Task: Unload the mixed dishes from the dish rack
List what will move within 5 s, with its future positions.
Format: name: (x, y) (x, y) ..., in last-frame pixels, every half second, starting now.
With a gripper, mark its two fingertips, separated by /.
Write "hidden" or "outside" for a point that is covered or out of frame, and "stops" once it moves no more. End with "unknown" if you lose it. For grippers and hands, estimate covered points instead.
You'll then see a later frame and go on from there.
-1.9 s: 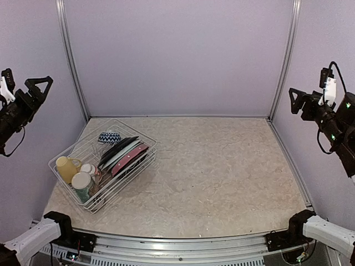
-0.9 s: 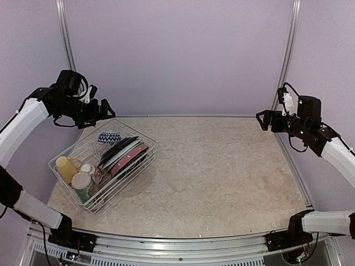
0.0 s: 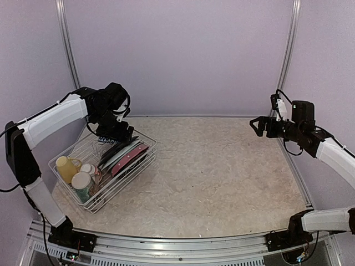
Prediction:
cream plate with dark striped rim: (118, 151) (117, 151) (115, 149) (116, 149) (116, 149) (117, 142) (118, 131) (117, 119) (127, 112) (158, 132) (180, 149)
robot's left gripper: (111, 137)/(130, 143) (114, 134)/(129, 141) (109, 133)/(119, 141) (114, 139)/(118, 142) (114, 139)/(116, 141) (116, 134)/(117, 136) (119, 125)/(121, 126) (112, 110)/(114, 111) (110, 101)/(113, 102) (144, 131)/(145, 130) (168, 147)/(170, 146)
robot's right gripper: (250, 123)/(267, 123) (249, 126)/(266, 126) (248, 126)/(265, 126) (248, 128)/(264, 128) (247, 126)/(264, 127) (247, 128)/(263, 128) (246, 129)/(262, 130) (242, 131)/(258, 132) (232, 133)/(247, 133) (206, 136)/(213, 138) (200, 144)/(201, 146)

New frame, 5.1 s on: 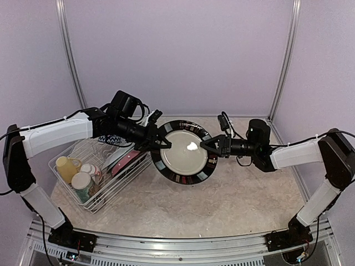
cream plate with dark striped rim: (184, 152) (190, 161) (225, 184) (225, 202) (222, 208) stops
robot's left gripper: (168, 147)/(170, 146) (157, 137)/(168, 126) (147, 130)/(159, 119) (145, 129)/(157, 118) (142, 130)/(155, 118) (121, 136)/(140, 128) (113, 140)/(132, 142) (118, 138)/(137, 142) (121, 139)/(138, 143) (120, 136)/(135, 140) (114, 135)/(124, 140)
robot's right gripper: (200, 145)/(201, 146) (206, 153)/(206, 153) (241, 178)/(241, 178) (240, 195)/(240, 196) (236, 200)/(238, 201) (239, 177)/(252, 181) (241, 167)/(255, 170) stops

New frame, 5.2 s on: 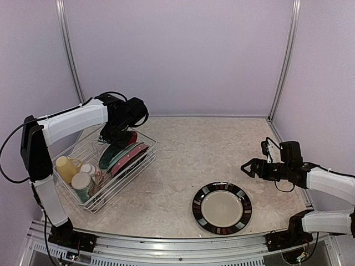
red plate with teal flower: (118, 150) (119, 150) (119, 146) (112, 132) (102, 117) (127, 123) (175, 143) (193, 153) (197, 158) (212, 174) (222, 193)
robot's left gripper: (110, 140)/(118, 145) (111, 143)/(114, 145) (112, 138)/(115, 140) (110, 128)/(112, 129) (83, 102)/(86, 103) (114, 116)/(115, 114) (163, 144)/(164, 143) (179, 147)/(181, 146) (177, 146)/(183, 142) (159, 127)/(169, 120) (154, 127)/(164, 119)
robot's right gripper: (241, 168)/(256, 171) (242, 168)/(256, 172) (241, 167)/(255, 171) (241, 167)/(255, 171) (240, 168)/(254, 171) (232, 164)/(242, 168) (215, 152)/(218, 157) (210, 152)/(210, 155) (211, 155)/(211, 156) (223, 169)/(223, 169) (237, 189)/(237, 190)

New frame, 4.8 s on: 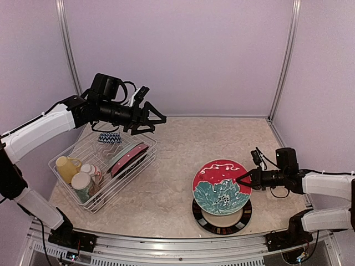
red plate with teal flower: (222, 187) (222, 202) (224, 204) (224, 207) stops
robot's left gripper: (155, 128)/(165, 120) (152, 128)/(162, 120) (137, 128)/(151, 121) (116, 140)/(133, 139) (111, 146)/(126, 149) (113, 147)/(129, 151) (114, 144)/(133, 150) (117, 139)/(136, 146) (105, 147)/(119, 154) (113, 146)/(120, 149) (114, 145)/(117, 147)
robot's right gripper: (237, 180)/(237, 181) (237, 194)/(237, 195) (236, 190)/(243, 193) (237, 176)/(248, 179) (238, 175)/(249, 177) stops

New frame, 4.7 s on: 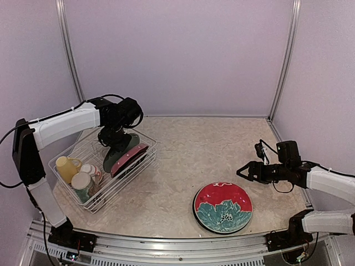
mint green flower plate: (121, 153) (122, 154) (122, 149) (121, 142) (108, 122) (115, 112) (168, 141) (201, 160) (203, 165) (207, 173) (220, 186)
robot's left gripper: (114, 145)/(119, 148) (115, 145)/(118, 147) (115, 143)/(117, 145) (113, 133)/(116, 135) (98, 117)/(100, 118) (95, 115)/(96, 113) (156, 137)/(157, 136) (188, 158)/(190, 157) (188, 158)/(190, 157) (178, 152)/(189, 147) (172, 141)/(183, 136)
robot's right gripper: (237, 172)/(248, 175) (237, 172)/(248, 175) (237, 171)/(248, 174) (237, 171)/(248, 174) (237, 170)/(248, 173) (235, 169)/(246, 173) (232, 162)/(241, 167) (220, 162)/(224, 166) (219, 162)/(219, 162) (220, 166)/(220, 166) (236, 180)/(237, 181)

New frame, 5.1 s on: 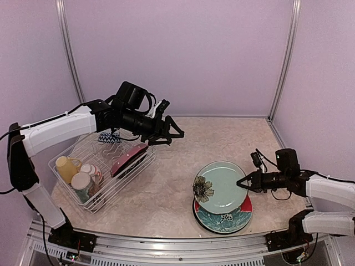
mint green flower plate: (221, 187) (223, 197) (224, 202) stops
pink polka dot plate: (130, 160) (130, 160) (130, 160) (130, 160) (130, 160) (128, 158) (126, 157) (126, 157) (126, 156) (126, 155) (126, 152)
robot's left gripper: (172, 141)/(183, 136) (171, 141)/(183, 136) (157, 138)/(172, 134) (135, 137)/(153, 133) (126, 147)/(146, 150) (127, 144)/(140, 149) (122, 144)/(129, 149) (122, 146)/(127, 150) (124, 146)/(128, 150) (124, 144)/(128, 147) (124, 140)/(128, 143)
robot's right gripper: (237, 183)/(238, 184) (239, 195)/(240, 196) (239, 194)/(245, 197) (241, 182)/(253, 186) (239, 177)/(251, 181) (238, 177)/(249, 181) stops

